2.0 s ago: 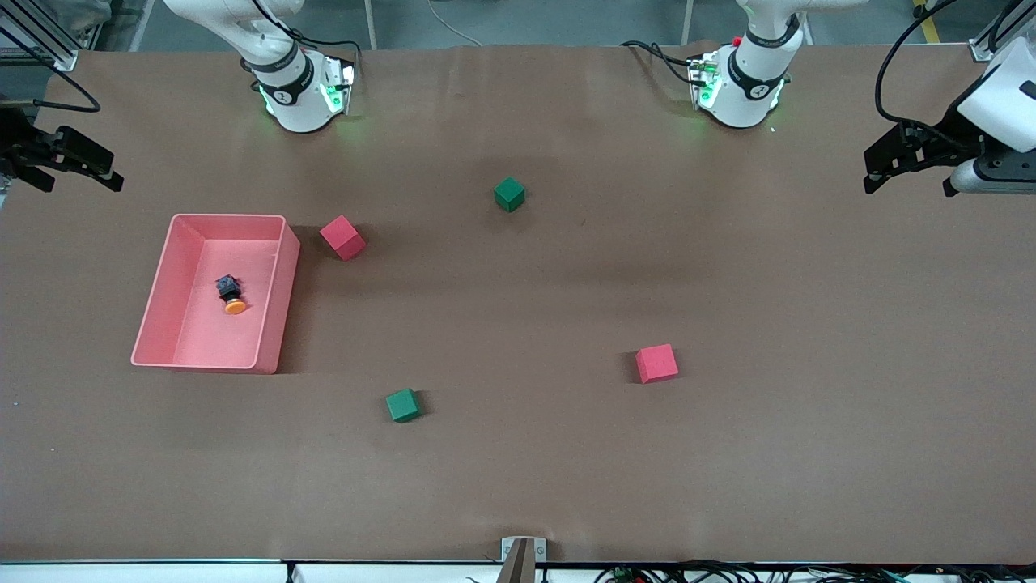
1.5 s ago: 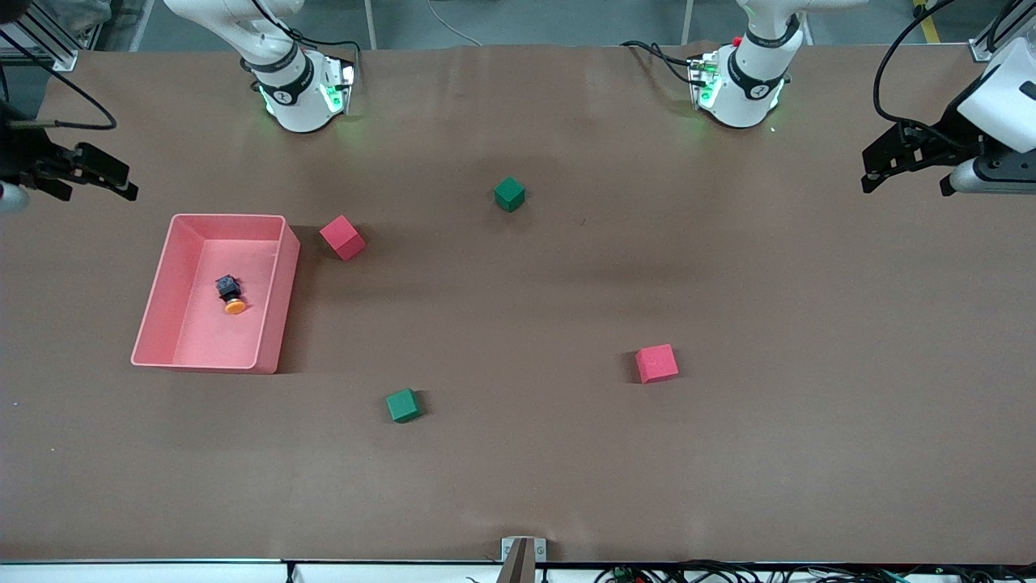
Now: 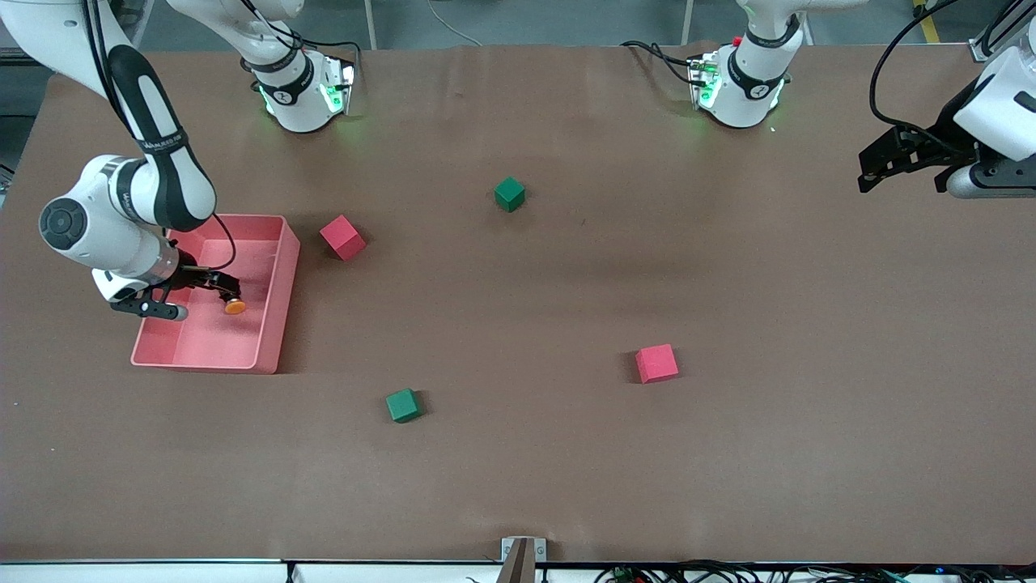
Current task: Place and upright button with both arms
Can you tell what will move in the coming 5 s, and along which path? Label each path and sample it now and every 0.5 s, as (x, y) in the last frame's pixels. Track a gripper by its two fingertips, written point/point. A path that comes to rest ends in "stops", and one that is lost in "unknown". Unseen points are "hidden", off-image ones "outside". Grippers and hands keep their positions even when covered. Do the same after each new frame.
black push button with orange cap: (231, 295) (231, 295) (231, 295) (233, 296) (233, 297) (225, 295) (259, 284) (321, 270) hidden hidden hidden
robot's left gripper: (864, 187)/(934, 187) (860, 197)/(929, 196) (860, 195)/(929, 195) (854, 195)/(923, 196) stops
robot's right gripper: (193, 283)/(233, 289) (204, 287)/(241, 295) (212, 289)/(249, 297) (221, 293)/(251, 299) (231, 298)/(247, 301) (229, 296)/(246, 299) (202, 284)/(223, 285) (338, 267)/(361, 268) (456, 298)/(477, 296) (515, 303)/(534, 302) (529, 306)/(550, 304)

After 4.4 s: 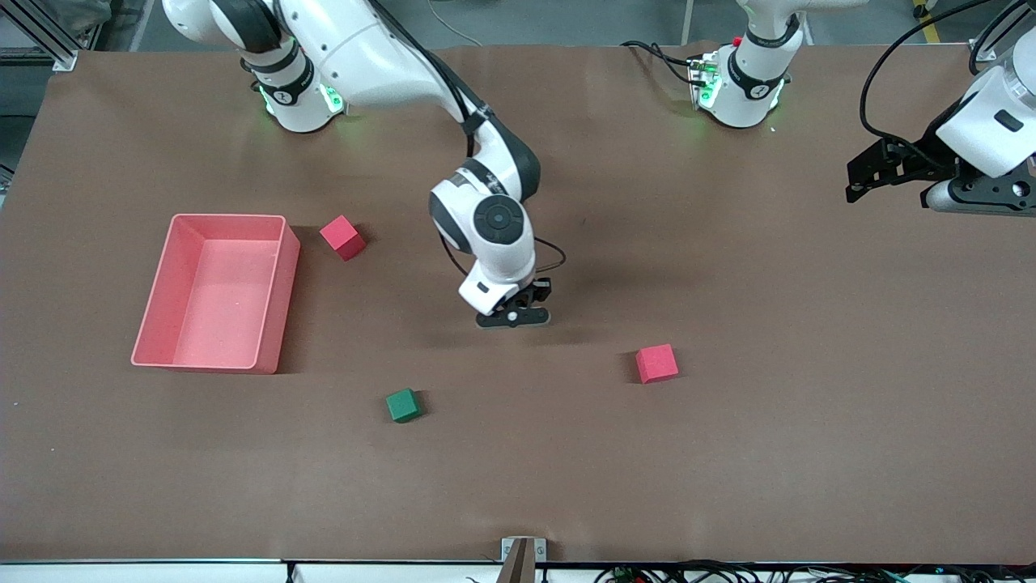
robot's left gripper: (851, 197)/(919, 202) (852, 197)/(921, 202) (853, 197)/(921, 202) (834, 222)/(899, 224) (696, 285)/(752, 283) (593, 310)/(641, 309) (538, 314)/(581, 310) (525, 318)/(566, 312) (520, 314)/(558, 307) (531, 315)/(548, 312) (543, 327)/(557, 322)
robot's right gripper: (506, 304)/(526, 303) (530, 305)/(548, 303) (521, 310)/(564, 306) (409, 292)/(464, 300) (205, 256)/(265, 271) (80, 241)/(142, 255) (46, 214)/(108, 222) (42, 206)/(107, 210) (24, 206)/(92, 207) (34, 206)/(101, 206) (42, 207)/(110, 205)

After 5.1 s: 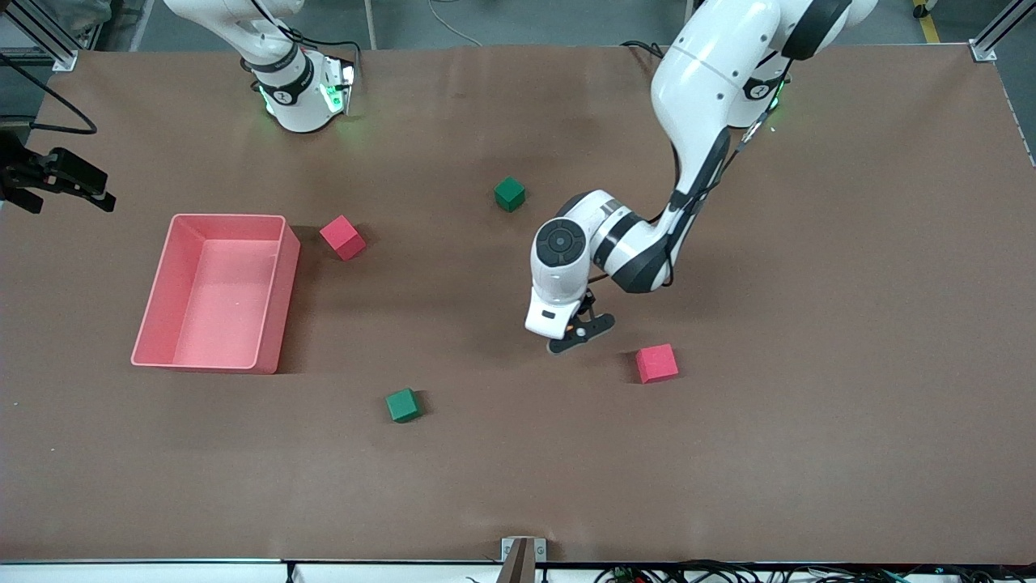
black push button with orange cap: hidden hidden hidden hidden (864, 348) (869, 344) (876, 338) (882, 335) (888, 341) stops
robot's left gripper: (551, 328)/(565, 321) (640, 342)/(652, 331) (766, 350)/(774, 334) (847, 357)/(851, 340) (867, 363)/(867, 347) (901, 341)/(899, 325) (906, 331)/(904, 316) (897, 342)/(895, 327) (904, 349)/(901, 334) (901, 352)/(898, 337) (897, 363)/(889, 323)
robot's right gripper: (42, 207)/(110, 205) (42, 209)/(110, 207) (40, 209)/(108, 208) (26, 208)/(93, 209) (14, 206)/(84, 207) (17, 205)/(86, 206) (29, 214)/(96, 215) (28, 214)/(96, 215) (25, 212)/(93, 212) (19, 210)/(88, 210) (14, 209)/(84, 209)

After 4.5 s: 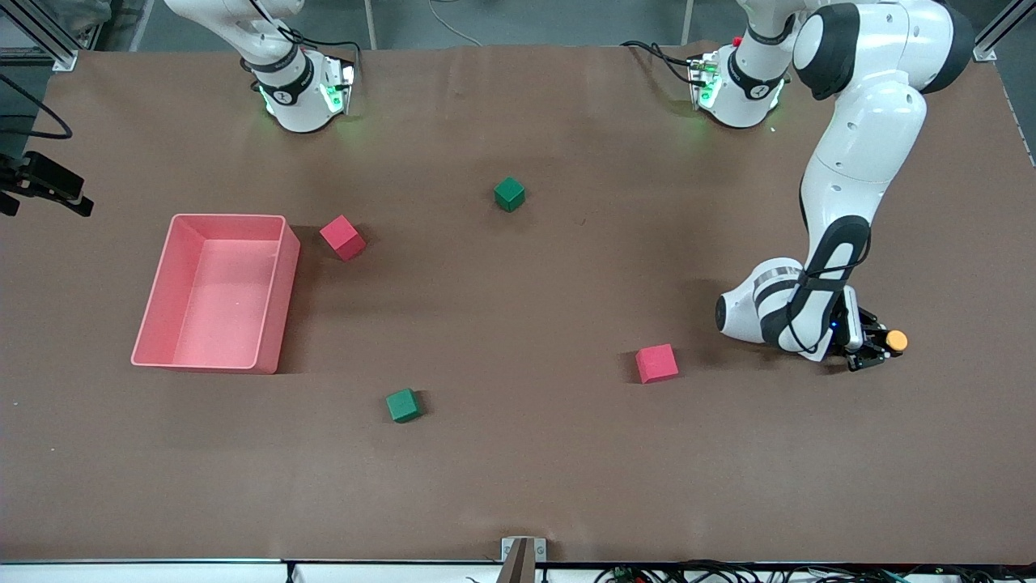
robot's left gripper: (901, 352)/(898, 336) (897, 363)/(890, 323) (897, 362)/(891, 321) (902, 363)/(895, 321) (905, 374)/(896, 328) (897, 376)/(902, 324) (886, 355)/(922, 308) (889, 333)/(935, 296) (870, 275)/(933, 265) (900, 249)/(968, 245) (918, 222)/(988, 222)
robot's right gripper: (19, 210)/(88, 210) (14, 209)/(84, 209) (13, 209)/(83, 209) (9, 208)/(80, 209) (3, 207)/(75, 208) (5, 207)/(76, 207) (2, 206)/(74, 207) (5, 207)/(76, 208) (12, 212)/(82, 212) (25, 204)/(94, 204) (44, 205)/(113, 202)

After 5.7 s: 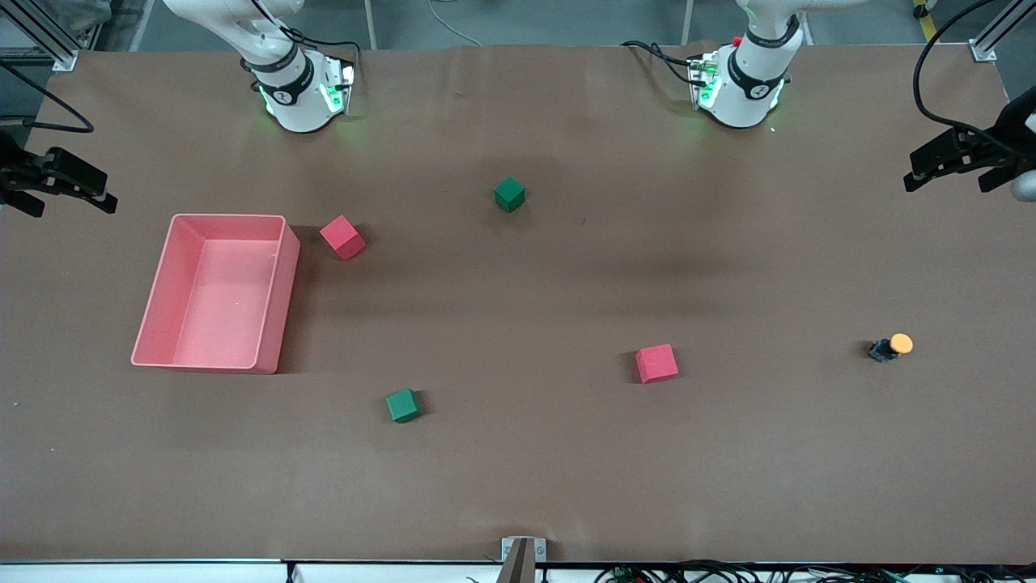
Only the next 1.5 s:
robot's left gripper: (909, 187)/(978, 187) (913, 170)/(984, 171) (910, 171)/(984, 170) (906, 165)/(979, 165)

